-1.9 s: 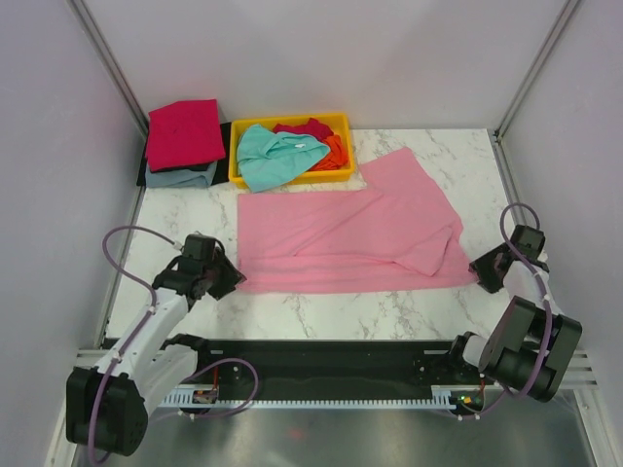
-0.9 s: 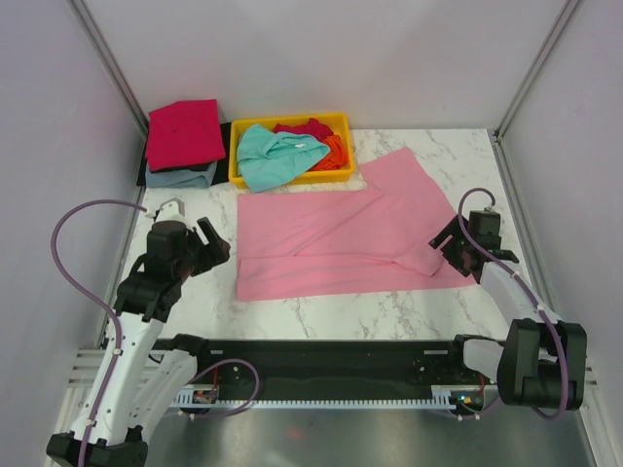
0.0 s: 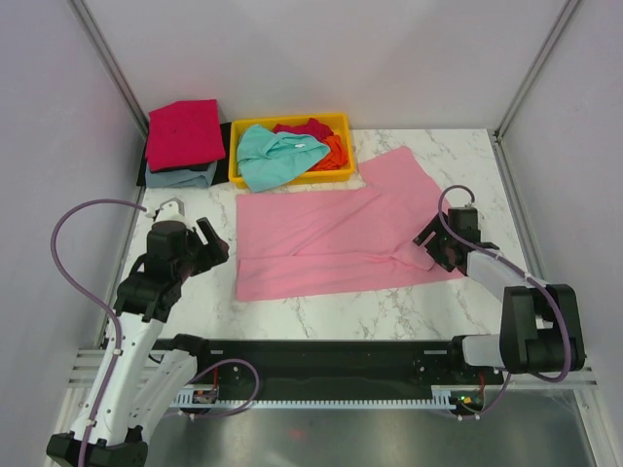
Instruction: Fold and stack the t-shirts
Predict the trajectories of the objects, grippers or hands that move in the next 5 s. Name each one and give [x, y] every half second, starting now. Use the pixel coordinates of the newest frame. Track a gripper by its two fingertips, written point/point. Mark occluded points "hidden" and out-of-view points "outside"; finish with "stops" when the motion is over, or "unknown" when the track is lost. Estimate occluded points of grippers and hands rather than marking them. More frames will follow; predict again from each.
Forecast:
pink t-shirt: [353, 234] [353, 231] [353, 231] [353, 231] [353, 231] [354, 230] [360, 224] [360, 240] stops
robot's left gripper: [200, 255]/[225, 244] [197, 254]/[222, 243] [197, 254]/[222, 243] [205, 254]/[230, 244] [231, 288]/[254, 277] [237, 299]/[256, 288] [245, 274]/[245, 274] [237, 289]/[251, 279] [224, 265]/[247, 253] [216, 260]/[243, 251] [217, 260]/[243, 251]
robot's right gripper: [414, 240]/[434, 257] [376, 185]/[395, 201] [389, 168]/[413, 182] [469, 248]/[481, 261] [459, 246]/[472, 261] [457, 250]/[463, 258] [472, 247]/[472, 247] [467, 270]/[476, 287] [468, 225]/[485, 252] [423, 126]/[445, 139] [411, 156]/[430, 163]

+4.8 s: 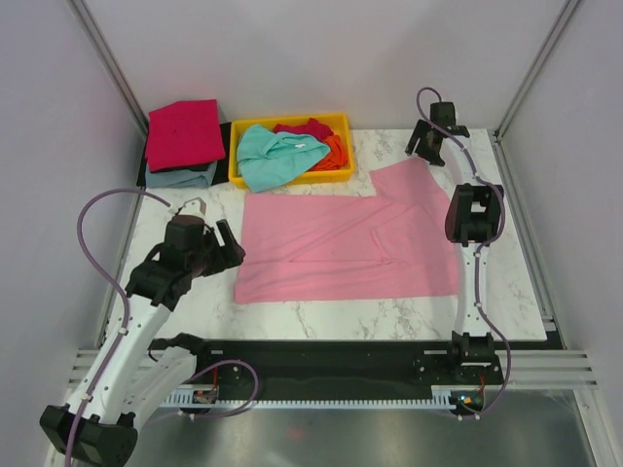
pink t-shirt: [360, 241] [360, 242] [360, 242] [360, 243] [360, 243] [360, 243] [361, 242] [356, 249] [352, 257] [350, 264] [351, 263]
robot's left gripper: [217, 259]/[243, 251] [217, 260]/[242, 251] [241, 214]/[258, 208] [248, 196]/[261, 192] [245, 196]/[258, 191] [253, 194]/[253, 194] [248, 184]/[248, 184] [243, 201]/[243, 201] [234, 216]/[234, 216] [229, 230]/[229, 230] [207, 263]/[234, 249]
robot's right gripper: [411, 154]/[432, 162] [422, 162]/[424, 163] [411, 167]/[411, 167] [406, 168]/[406, 168] [403, 169]/[403, 169] [405, 169]/[405, 169] [418, 165]/[418, 165] [446, 193]/[446, 193] [454, 214]/[454, 214] [455, 229]/[455, 229] [450, 244]/[471, 267]

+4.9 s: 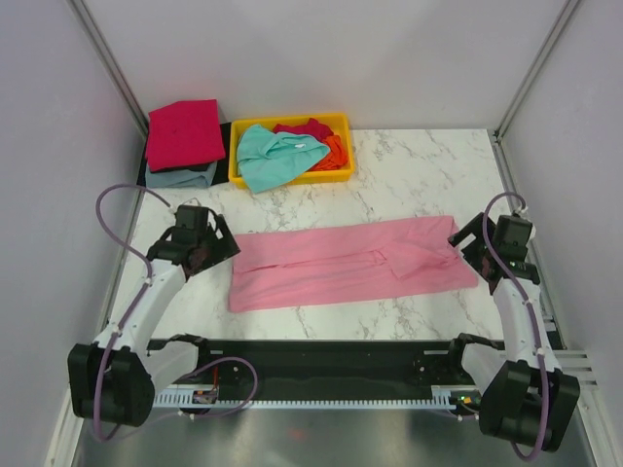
pink t-shirt: [351, 264] [349, 258] [349, 248] [365, 222] [398, 230] [397, 233] [396, 236] [396, 236] [396, 236] [393, 233] [388, 230]
robot's left gripper: [209, 262]/[236, 249] [223, 258]/[248, 248] [242, 270]/[266, 264] [300, 291]/[324, 290] [385, 340]/[409, 343] [371, 301]/[399, 308] [324, 278]/[348, 282] [327, 298]/[346, 300] [345, 316]/[358, 318] [344, 309]/[344, 309] [320, 292]/[320, 292]
robot's right gripper: [451, 238]/[472, 261] [426, 239]/[446, 261] [408, 215]/[427, 235] [397, 152]/[414, 169] [403, 143]/[420, 160] [410, 149]/[429, 167] [415, 266]/[434, 280] [397, 304]/[420, 315] [412, 265]/[437, 282] [412, 271]/[436, 287] [378, 307]/[398, 318]

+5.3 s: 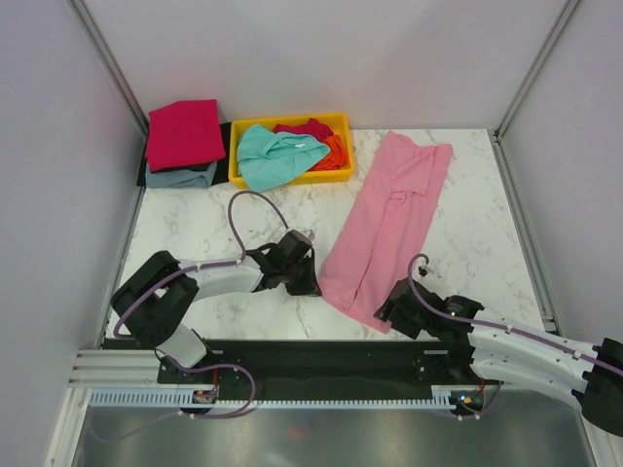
pink t-shirt: [388, 230] [388, 230] [387, 236] [390, 220] [390, 211] [390, 212] [390, 212] [390, 212] [390, 211] [389, 209] [387, 205]
robot's left gripper: [320, 293]/[320, 293] [321, 295]/[321, 295] [338, 320]/[338, 320] [350, 280]/[350, 280] [355, 240]/[355, 240] [362, 219]/[362, 219] [365, 214]/[365, 214] [361, 211]/[363, 211] [347, 186]/[368, 186] [336, 231]/[351, 230] [338, 242]/[351, 241]
robot's right gripper: [375, 315]/[392, 325] [385, 325]/[387, 326] [399, 314]/[399, 314] [410, 292]/[410, 292] [425, 242]/[425, 242] [423, 228]/[423, 228] [423, 226]/[423, 226] [419, 228]/[422, 230] [424, 169]/[446, 182] [412, 222]/[412, 222] [402, 215]/[403, 216]

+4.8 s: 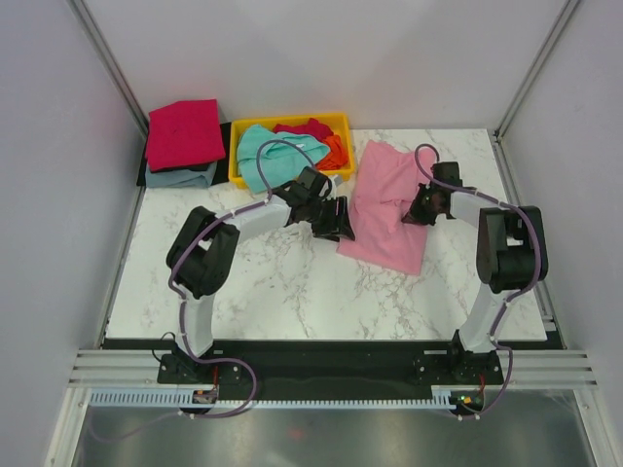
pink t-shirt: [387, 207] [387, 201] [387, 199] [387, 199] [387, 201] [385, 203] [384, 210] [375, 240] [362, 260] [361, 258] [364, 251]
robot's left gripper: [340, 240]/[354, 239] [333, 252]/[344, 251] [324, 257]/[338, 258] [339, 245]/[351, 246] [347, 241]/[351, 242] [343, 252]/[343, 252] [345, 257]/[345, 257] [341, 284]/[341, 284] [316, 319]/[316, 319] [318, 285]/[318, 285] [320, 251]/[320, 251]
robot's right gripper: [405, 220]/[405, 220] [390, 205]/[404, 212] [400, 206]/[422, 216] [400, 240]/[420, 252] [407, 248]/[428, 261] [405, 256]/[422, 267] [411, 267]/[413, 269] [417, 272]/[417, 272] [416, 296]/[416, 296] [417, 262]/[417, 262] [414, 229]/[414, 229]

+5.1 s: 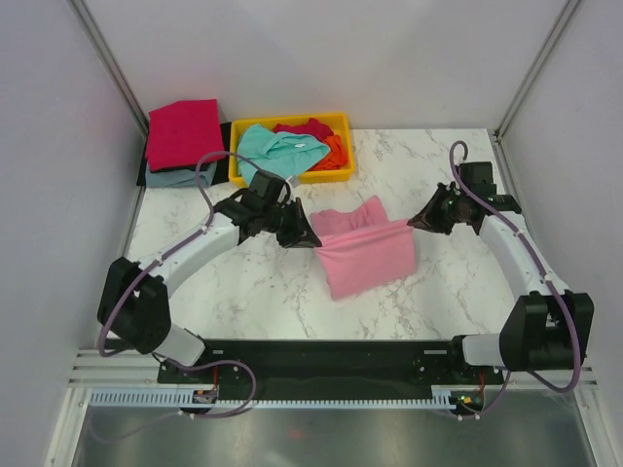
pink t-shirt: [365, 249] [366, 236] [360, 223] [358, 217] [358, 216] [359, 212] [360, 209] [362, 208] stops
robot's left gripper: [319, 245]/[319, 245] [319, 224]/[319, 224] [311, 211]/[311, 211] [298, 211]/[314, 199] [282, 178]/[306, 167] [294, 238]/[318, 231] [293, 241]/[317, 235] [298, 239]/[323, 233] [308, 225]/[328, 213] [316, 206]/[325, 199] [318, 220]/[318, 220]
robot's right gripper: [412, 223]/[412, 223] [404, 201]/[404, 201] [386, 183]/[386, 183] [373, 166]/[387, 179] [387, 158]/[399, 166] [360, 191]/[364, 193] [354, 168]/[357, 173] [362, 157]/[371, 169] [373, 146]/[384, 154] [374, 180]/[385, 185] [371, 192]/[383, 197]

